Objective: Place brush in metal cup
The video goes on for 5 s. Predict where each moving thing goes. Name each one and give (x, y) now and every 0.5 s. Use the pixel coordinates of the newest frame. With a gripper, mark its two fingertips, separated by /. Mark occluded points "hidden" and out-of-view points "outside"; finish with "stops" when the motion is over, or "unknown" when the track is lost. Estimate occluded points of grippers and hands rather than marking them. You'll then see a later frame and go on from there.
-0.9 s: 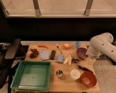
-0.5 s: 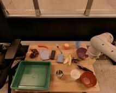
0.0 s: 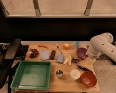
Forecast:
robot's right gripper: (89, 65)/(86, 54) (89, 65)/(86, 54) (89, 65)/(86, 54) (86, 65)/(85, 55) (82, 65)/(85, 57) (82, 66)/(86, 58) (81, 68)/(85, 61) (81, 70)/(84, 63) (80, 72)/(83, 64) (79, 72)/(81, 64) (78, 70)/(80, 63)

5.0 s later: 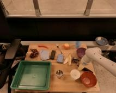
black-handled brush: (82, 67) (82, 65) (82, 63) (77, 64) (71, 68) (68, 69) (68, 68) (65, 67) (64, 67) (64, 68) (66, 69)
white plastic cup: (75, 75) (75, 75) (75, 75) (75, 76) (74, 78) (74, 79) stops
robot's right gripper: (78, 70)/(80, 63) (79, 68)/(80, 66) (79, 66)/(79, 64) (75, 65)/(74, 64) (71, 72)/(70, 70) (69, 72)/(68, 70) (69, 72)/(68, 70) (66, 70)/(65, 68) (64, 70)/(63, 68) (65, 71)/(64, 69) (67, 72)/(66, 70)

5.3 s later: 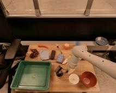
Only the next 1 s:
robot's right gripper: (67, 72)/(66, 71) (70, 77)/(65, 69) (70, 77)/(64, 68)

